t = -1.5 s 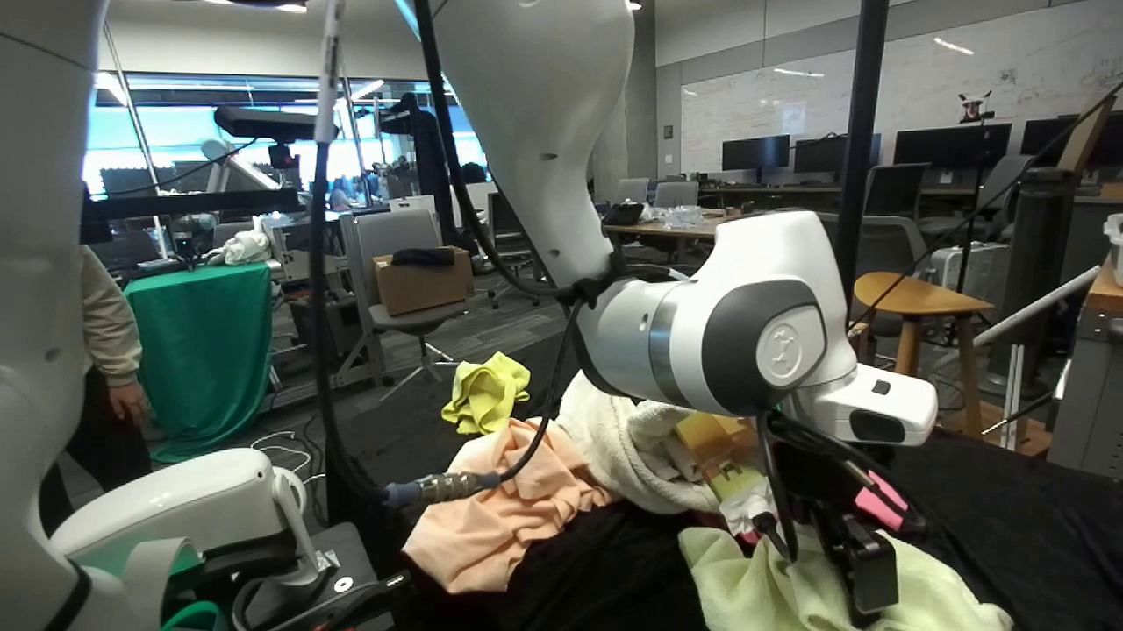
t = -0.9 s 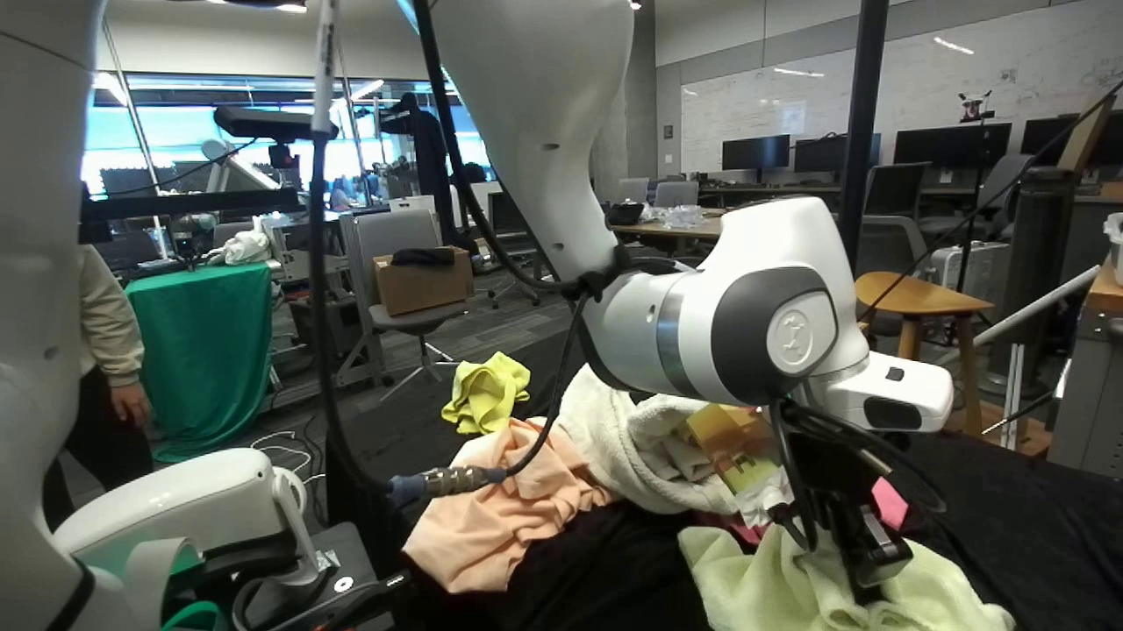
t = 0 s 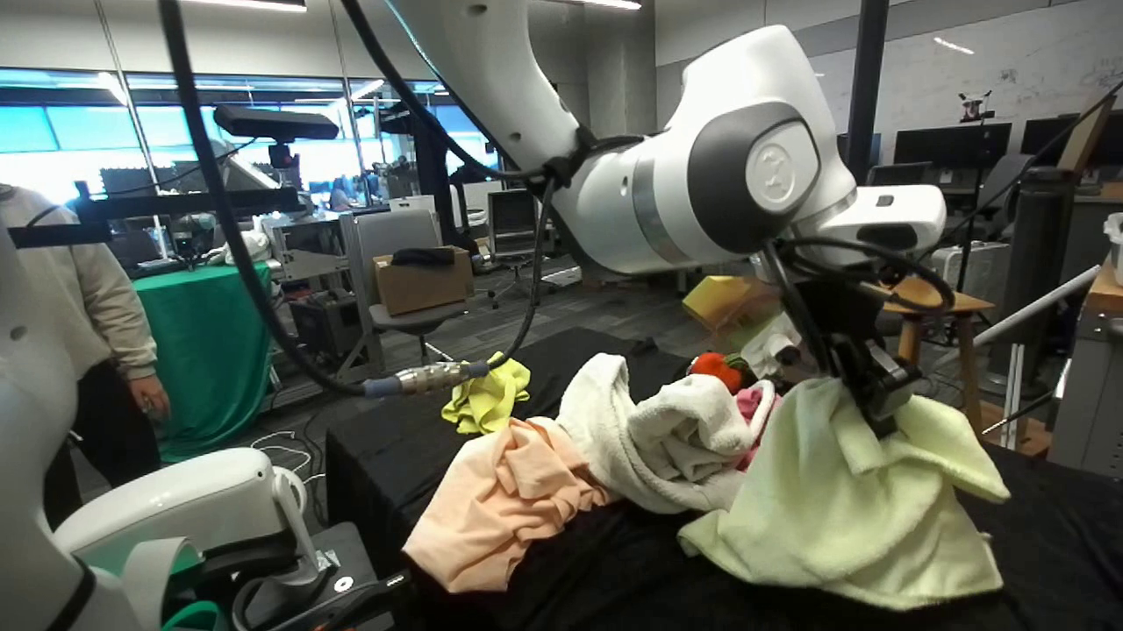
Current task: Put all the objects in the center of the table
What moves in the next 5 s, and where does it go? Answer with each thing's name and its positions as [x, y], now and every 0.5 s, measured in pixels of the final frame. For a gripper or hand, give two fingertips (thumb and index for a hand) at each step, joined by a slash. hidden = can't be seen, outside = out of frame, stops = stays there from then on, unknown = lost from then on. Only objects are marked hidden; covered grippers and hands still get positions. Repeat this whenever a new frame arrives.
pale green towel: [846, 500] [804, 448] [762, 396] [728, 358] [728, 378] [728, 384] [723, 393] stops
human hand on the left: outside outside outside [122, 332]/[154, 328] [120, 327]/[153, 323] [128, 303]/[162, 298] [153, 300]/[191, 296] [191, 303]/[227, 300] [215, 317]/[250, 317] [221, 342]/[255, 344] [230, 358]/[262, 360]
human hand on the right: [144, 412]/[160, 421] [147, 410]/[161, 419] [150, 408]/[162, 417] [153, 407]/[164, 415] [154, 407]/[166, 415] [154, 405]/[167, 415] [158, 403]/[172, 412] [165, 400]/[175, 409] [167, 398]/[177, 408] [168, 397]/[179, 407] outside
gripper: [882, 432]/[878, 430] [845, 291]/[842, 290] [768, 224]/[767, 224] [734, 303]/[733, 303] [738, 342]/[734, 342] [756, 321]/[724, 323] [754, 279]/[712, 286] [726, 269]/[687, 278] [708, 276]/[671, 284] [702, 311]/[665, 314] [709, 344]/[671, 341]

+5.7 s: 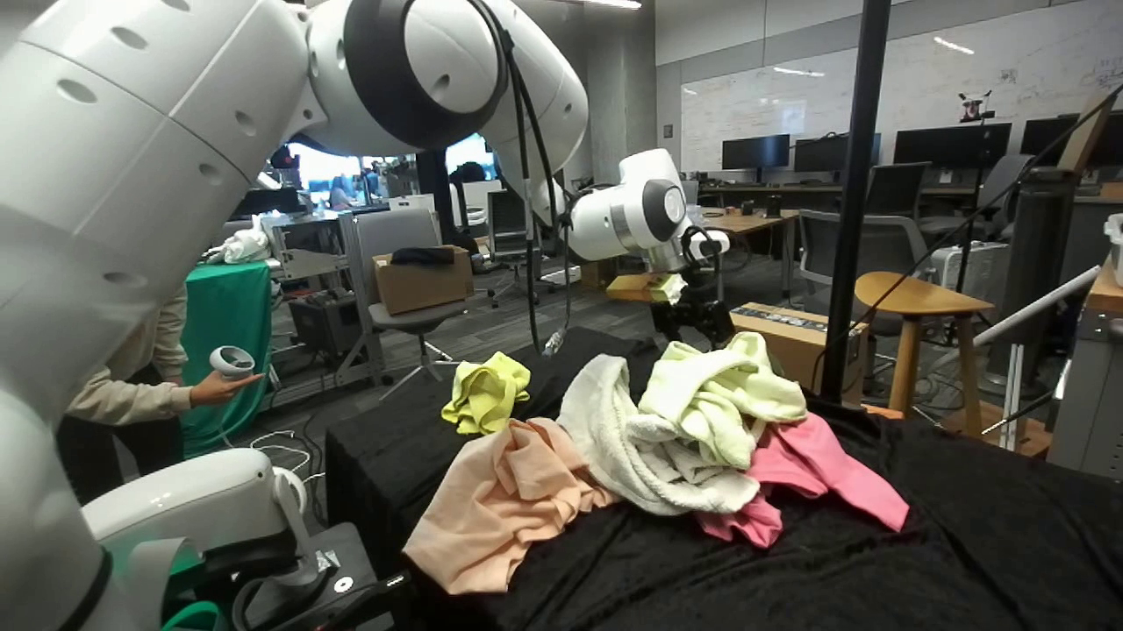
pale green towel: [723, 396] [723, 396] [723, 396] [723, 396] [723, 396] [723, 396] [723, 396] [723, 402] [723, 413] stops
red plush vegetable with green leaves: hidden hidden hidden hidden hidden hidden [716, 310] [711, 331] [703, 366] [694, 395] [686, 394]
human hand on the left: [230, 373]/[263, 375] [224, 379]/[256, 379] [216, 377]/[246, 376] [203, 363]/[233, 362] [189, 349]/[221, 348] [158, 335]/[189, 333] [105, 320]/[136, 317] [86, 331]/[117, 328] [90, 359]/[122, 358] [93, 371]/[126, 371] [82, 365]/[119, 370]
gripper: [721, 359]/[682, 354] [737, 370]/[696, 364] [735, 378]/[697, 370] [725, 382]/[708, 378] [718, 379]/[713, 378] [713, 350]/[708, 349] [704, 317]/[698, 317] [697, 324]/[691, 323] [682, 376]/[677, 374] [667, 416]/[663, 413] [657, 418]/[653, 415]

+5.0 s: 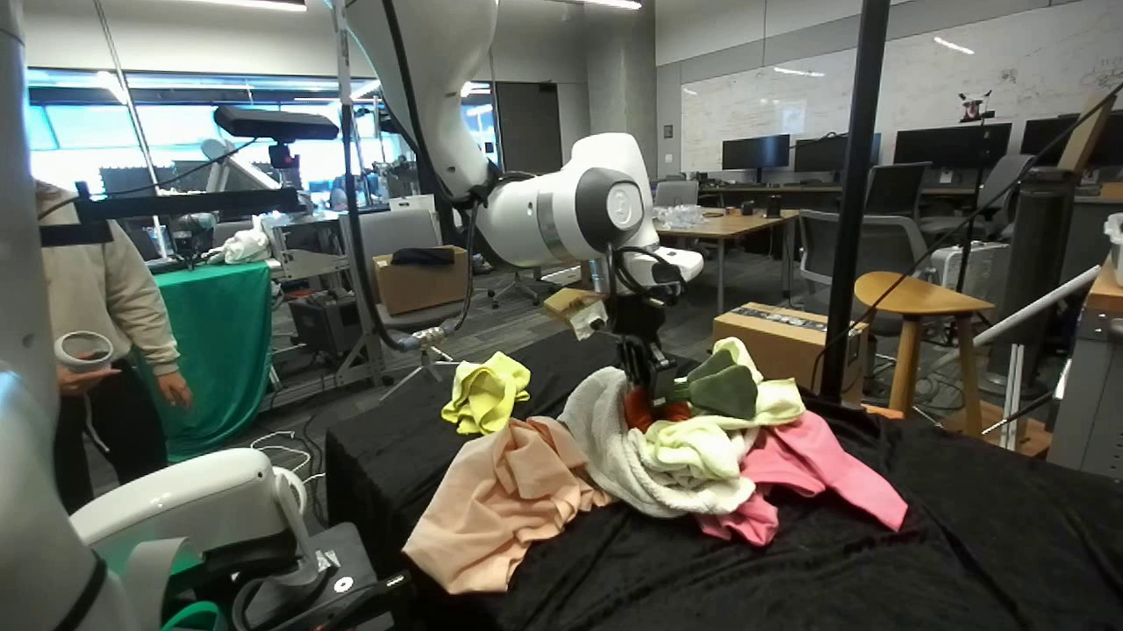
human hand on the left: [82, 365]/[119, 370] [76, 323]/[116, 325] [109, 308]/[147, 312] [145, 295]/[181, 301] [154, 296]/[189, 304] [150, 305]/[183, 313] [155, 308]/[187, 316] [147, 319]/[177, 329] [140, 326]/[169, 335] stops
human hand on the right: [168, 400]/[182, 408] [168, 403]/[184, 413] [181, 394]/[197, 405] [194, 385]/[210, 395] [182, 379]/[198, 389] [164, 374]/[181, 385] stops
gripper: [657, 418]/[653, 415] [659, 412]/[636, 394] [658, 359]/[625, 346] [601, 334]/[571, 327] [532, 329]/[504, 325] [506, 358]/[477, 354] [490, 363]/[461, 356] [478, 369]/[450, 356] [477, 387]/[450, 369] [497, 395]/[468, 379] [502, 402]/[476, 390]

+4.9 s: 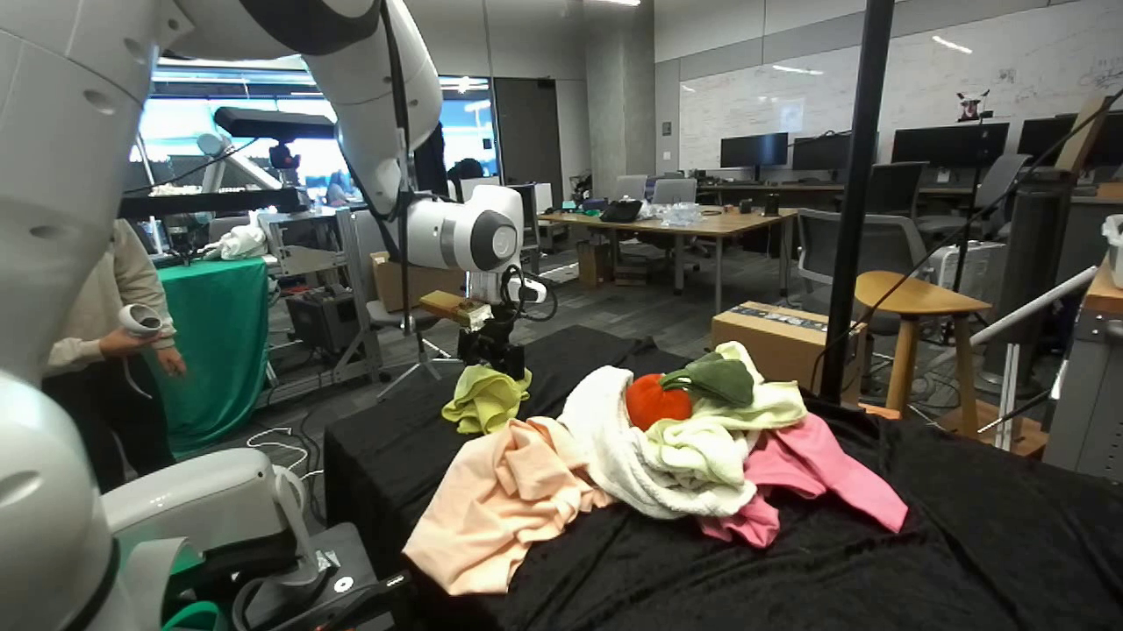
yellow cloth: [486, 398] [488, 396] [499, 388] [522, 371] [583, 345] [657, 335] [648, 358] [642, 359] stops
human hand on the left: [133, 331]/[160, 337] [140, 327]/[166, 337] [137, 321]/[165, 331] [120, 314]/[152, 317] [96, 319]/[131, 318] [88, 337]/[125, 339] [94, 339]/[129, 343] [87, 332]/[125, 336] [72, 320]/[112, 325] [52, 312]/[91, 315] [31, 309]/[64, 315]
human hand on the right: [165, 368]/[181, 377] [176, 368]/[192, 378] [184, 371]/[199, 381] [186, 377]/[202, 387] [187, 383]/[203, 392] stops
gripper: [504, 400]/[473, 386] [499, 401]/[486, 394] [495, 391]/[490, 388] [514, 373]/[510, 370] [586, 340]/[582, 338] [667, 336]/[662, 333] [652, 363]/[648, 360] [651, 369]/[632, 356] [654, 363]/[624, 342] [651, 358]/[623, 337] [654, 345]/[627, 324]

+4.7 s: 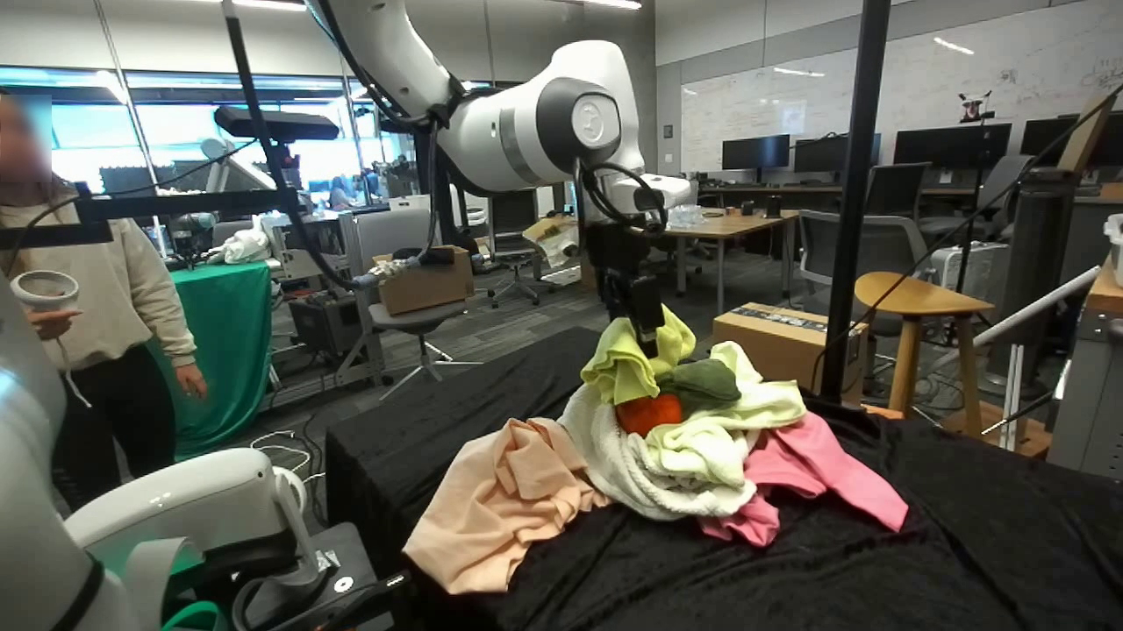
yellow cloth: [635, 356] [633, 357] [615, 366] [591, 379] stops
human hand on the left: [44, 310]/[82, 312] [24, 309]/[55, 316] [12, 312]/[38, 322] [6, 318]/[29, 328] [17, 328]/[47, 338] [28, 339]/[65, 347] [41, 348]/[81, 354] [55, 356]/[95, 358] [57, 358]/[94, 362] [54, 355]/[86, 360] [52, 349]/[83, 352]
gripper: [650, 356]/[622, 335] [657, 339]/[630, 317] [643, 363]/[619, 338] [573, 416]/[559, 384] [498, 444]/[490, 410] [459, 461]/[449, 429] [480, 468]/[465, 439] [513, 472]/[494, 446] [530, 469]/[511, 444] [531, 480]/[516, 458] [530, 468]/[526, 463]

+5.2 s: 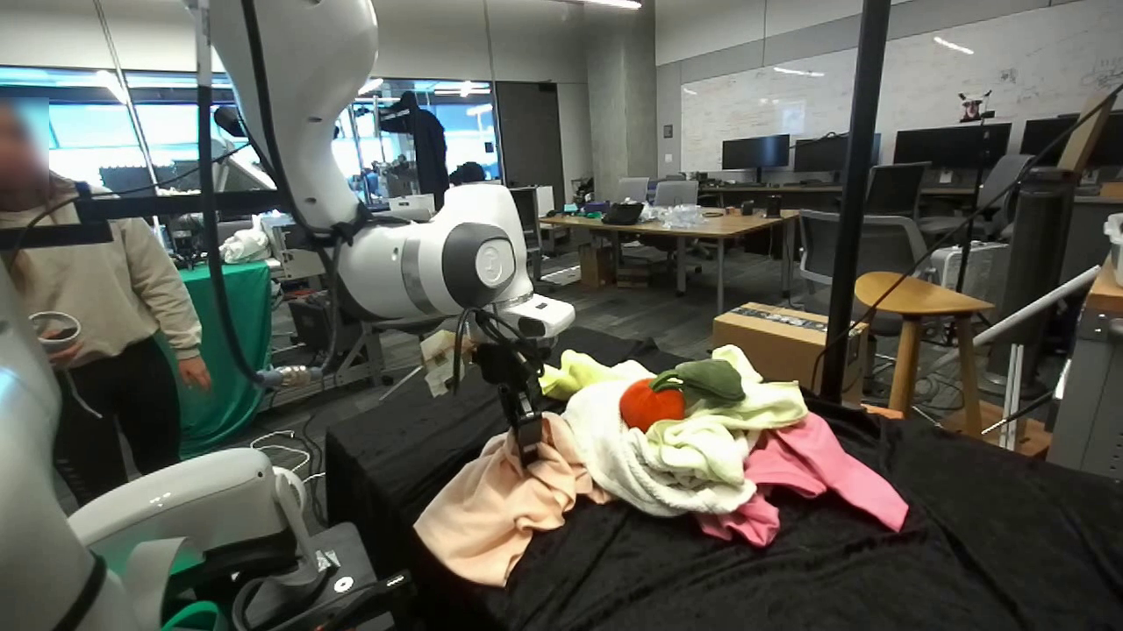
peach cloth: [507, 496] [512, 478] [527, 434] [541, 395] [557, 374] [569, 357] [573, 355] [581, 363] [584, 370] [588, 376] [588, 378]
human hand on the left: [51, 345]/[84, 347] [56, 316]/[91, 313] [66, 298]/[101, 291] [83, 295]/[117, 288] [102, 292]/[135, 282] [126, 294]/[158, 286] [142, 301]/[174, 297] [141, 313]/[172, 311] [116, 297]/[152, 296] [90, 281]/[132, 281] [60, 259]/[106, 258]
gripper: [530, 461]/[528, 458] [538, 432]/[535, 429] [545, 378]/[541, 375] [545, 332]/[541, 330] [566, 316]/[562, 314] [582, 292]/[578, 290] [582, 300]/[579, 298] [603, 317]/[601, 314] [615, 337]/[609, 327] [616, 342]/[604, 322] [617, 311]/[600, 296]

